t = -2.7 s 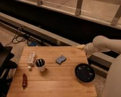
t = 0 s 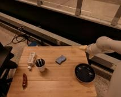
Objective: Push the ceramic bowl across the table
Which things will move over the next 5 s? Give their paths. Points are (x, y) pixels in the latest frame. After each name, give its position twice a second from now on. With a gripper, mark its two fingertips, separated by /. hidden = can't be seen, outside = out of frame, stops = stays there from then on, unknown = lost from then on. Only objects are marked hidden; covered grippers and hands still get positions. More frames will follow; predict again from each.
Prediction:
robot's right gripper: (80, 49)/(90, 58) (81, 49)/(91, 58) (82, 49)/(91, 58) (83, 53)/(89, 57) (93, 60)/(94, 60) (97, 62)/(100, 66) (94, 63)/(95, 64) (92, 63)/(93, 64) (97, 63)/(98, 64) (96, 63)/(97, 64) (94, 63)/(97, 67)

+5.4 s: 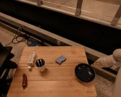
black ceramic bowl: (85, 73) (85, 73) (85, 73) (85, 73) (85, 73) (85, 73) (85, 73) (83, 74) (82, 75) (80, 76) (78, 77)
robot's right gripper: (93, 63)/(96, 67) (93, 64)/(94, 66) (93, 65)/(94, 66) (95, 67)/(96, 68) (95, 68)/(96, 70) (94, 68)/(95, 70) (92, 68)/(93, 70) (90, 68)/(91, 70) (88, 68)/(89, 70) (85, 68)/(86, 70) (82, 68)/(83, 70)

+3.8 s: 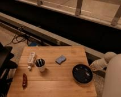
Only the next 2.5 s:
black ceramic bowl: (82, 74) (81, 75) (79, 76) (77, 78) (76, 80) (75, 81)
robot's right gripper: (89, 68)/(90, 70) (86, 68)/(87, 70) (83, 68)/(84, 69) (79, 68)/(81, 70) (76, 68)/(77, 70) (72, 68)/(75, 70)

